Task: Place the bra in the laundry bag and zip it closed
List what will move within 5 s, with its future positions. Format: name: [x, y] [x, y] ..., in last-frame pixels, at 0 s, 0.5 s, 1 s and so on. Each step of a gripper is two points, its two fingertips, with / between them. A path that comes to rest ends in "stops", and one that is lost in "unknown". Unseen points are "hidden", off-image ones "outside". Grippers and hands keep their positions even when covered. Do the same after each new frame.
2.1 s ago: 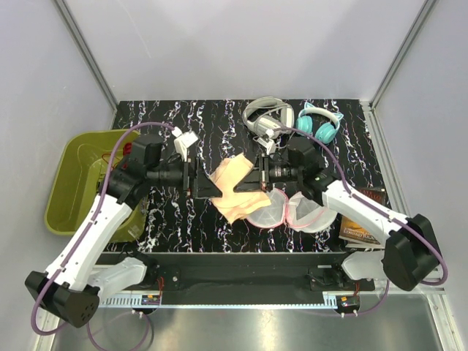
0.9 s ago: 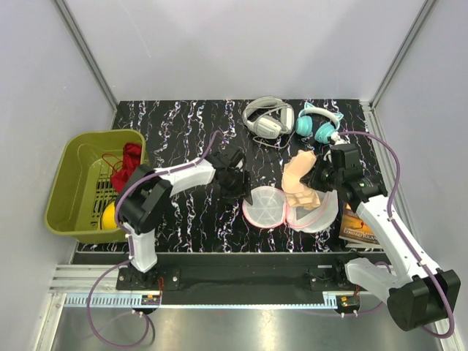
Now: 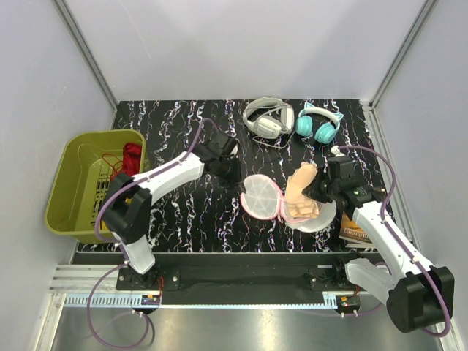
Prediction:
peach bra: [301, 192] [299, 198] [292, 199] [286, 195] [284, 197] [283, 198] [276, 199] [264, 202] [258, 203] stops
white mesh laundry bag with pink trim: [288, 204] [287, 196] [279, 190] [267, 190] [263, 193] [261, 195] [258, 195] [246, 197] [238, 202] [235, 206] [234, 207]
robot's left gripper: [244, 190]/[244, 190] [248, 175]/[248, 175] [246, 168]/[246, 168] [233, 178]/[233, 178] [226, 183]/[226, 183] [220, 187]/[220, 187] [231, 184]/[231, 184] [223, 182]/[223, 182] [195, 176]/[209, 175] [246, 193]/[249, 193] [245, 206]/[246, 206]
robot's right gripper: [306, 192]/[306, 192] [302, 200]/[302, 200] [293, 203]/[293, 203] [276, 187]/[288, 192] [278, 181]/[298, 187] [282, 185]/[297, 189] [273, 195]/[273, 195] [266, 198]/[266, 198] [264, 197]/[265, 197] [259, 195]/[264, 197] [266, 188]/[274, 192]

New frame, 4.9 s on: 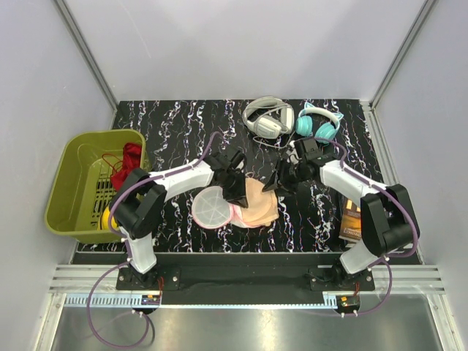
robot's right gripper: [264, 190]/[271, 194] [271, 184]/[280, 188] [277, 192]/[280, 192] [266, 198]/[270, 199] [259, 200]/[268, 202] [255, 196]/[261, 197] [256, 195]/[261, 196] [256, 192]/[260, 194] [258, 189]/[261, 191] stops

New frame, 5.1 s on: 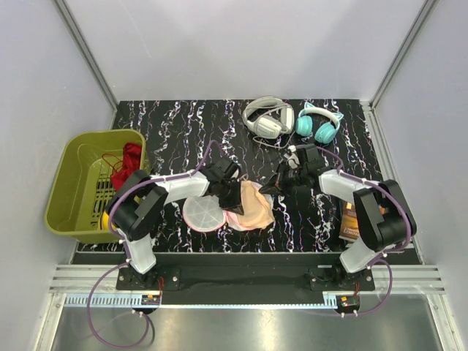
white mesh laundry bag with pink trim: [229, 208] [229, 207] [234, 204] [239, 202] [237, 202] [234, 201] [233, 201] [234, 201] [238, 199] stops
robot's left gripper: [242, 213]/[243, 213] [239, 212]/[241, 212] [256, 204]/[258, 204] [262, 207]/[263, 207] [259, 205]/[261, 205] [258, 206]/[260, 206] [253, 205]/[260, 204] [258, 201]/[265, 200] [262, 205]/[266, 203] [254, 196]/[261, 195] [259, 210]/[261, 210]
robot's right gripper: [260, 191]/[260, 191] [270, 194]/[270, 194] [270, 192]/[270, 192] [276, 184]/[276, 184] [278, 190]/[279, 191] [264, 199]/[275, 200] [268, 196]/[275, 196] [270, 196]/[270, 196] [269, 191]/[269, 191] [273, 196]/[273, 196] [272, 194]/[272, 194]

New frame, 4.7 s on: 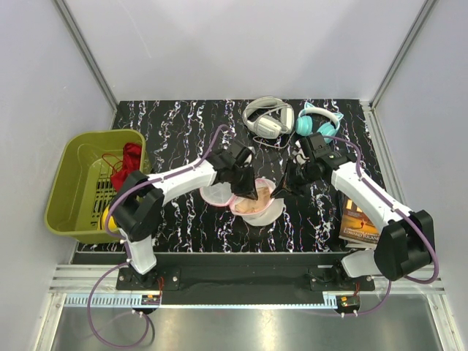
white mesh laundry bag with pink trim: [244, 199] [239, 202] [239, 201] [242, 201] [240, 189] [246, 189] [256, 193] [258, 187] [255, 198] [255, 202] [262, 208]
robot's left gripper: [255, 198]/[257, 198] [244, 203]/[256, 203] [197, 201]/[217, 194] [198, 206]/[212, 200] [201, 178]/[201, 178] [212, 173]/[212, 173] [234, 176]/[234, 176] [236, 182]/[240, 184] [250, 206]/[265, 221] [235, 181]/[255, 182] [220, 209]/[241, 204]
robot's right gripper: [272, 197]/[272, 197] [274, 196]/[274, 196] [273, 199]/[273, 199] [273, 201]/[273, 201] [274, 202]/[274, 202] [268, 189]/[268, 189] [267, 187]/[267, 187] [269, 181]/[269, 181] [272, 185]/[272, 185] [275, 196]/[275, 196] [281, 226]/[281, 226]

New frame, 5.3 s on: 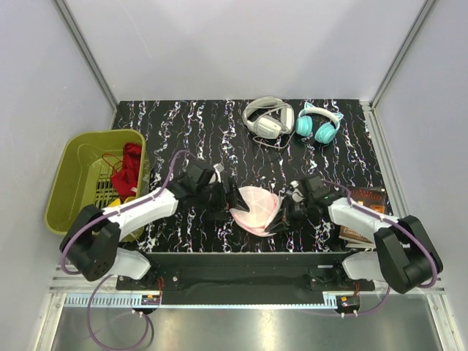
peach bra: [256, 210] [251, 201] [250, 203] [249, 209] [249, 213] [250, 214] [252, 211] [254, 213] [254, 212] [254, 207] [255, 207]
white mesh laundry bag with pink trim: [256, 211] [251, 200] [251, 203] [250, 209] [250, 212] [251, 213] [253, 211] [254, 213] [254, 212] [255, 207] [256, 207]
robot's left gripper: [230, 218]/[248, 209] [240, 202]/[240, 202] [241, 203]/[241, 203] [239, 209]/[239, 209] [240, 210]/[240, 210] [232, 195]/[239, 200] [218, 204]/[236, 203] [234, 218]/[254, 211] [252, 195]/[252, 195] [227, 184]/[243, 187] [236, 222]/[252, 212]
robot's right gripper: [267, 231]/[267, 231] [256, 213]/[266, 221] [269, 187]/[282, 196] [261, 184]/[271, 187] [253, 191]/[257, 191] [259, 190]/[259, 190] [268, 189]/[268, 189] [278, 192]/[278, 192] [275, 203]/[276, 206] [271, 205]/[275, 210] [271, 203]/[274, 207]

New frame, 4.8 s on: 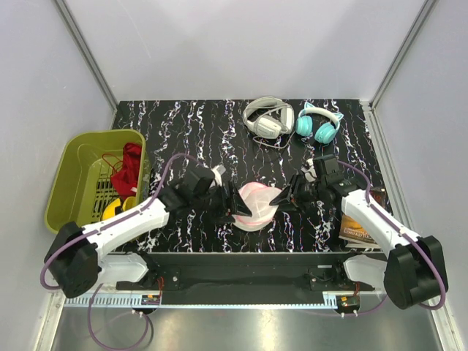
peach bra: [255, 207] [255, 207] [255, 207] [255, 206] [255, 200] [251, 197] [250, 198] stops
white mesh laundry bag with pink trim: [256, 207] [256, 207] [255, 206] [255, 205] [256, 200] [254, 191] [253, 191] stops
robot's left gripper: [235, 219]/[251, 213] [246, 222]/[257, 205] [252, 230]/[261, 211] [250, 225]/[254, 213] [249, 204]/[249, 204] [258, 187]/[258, 187] [250, 180]/[250, 180] [244, 179]/[244, 179] [244, 178]/[244, 178] [243, 178]/[243, 178] [237, 181]/[240, 178]
robot's right gripper: [271, 204]/[274, 208] [271, 201]/[274, 206] [271, 204]/[275, 209] [272, 204]/[275, 209] [273, 206]/[276, 210] [275, 209]/[286, 220] [271, 199]/[280, 216] [268, 188]/[275, 204] [265, 189]/[270, 203] [264, 190]/[269, 203] [267, 196]/[267, 196]

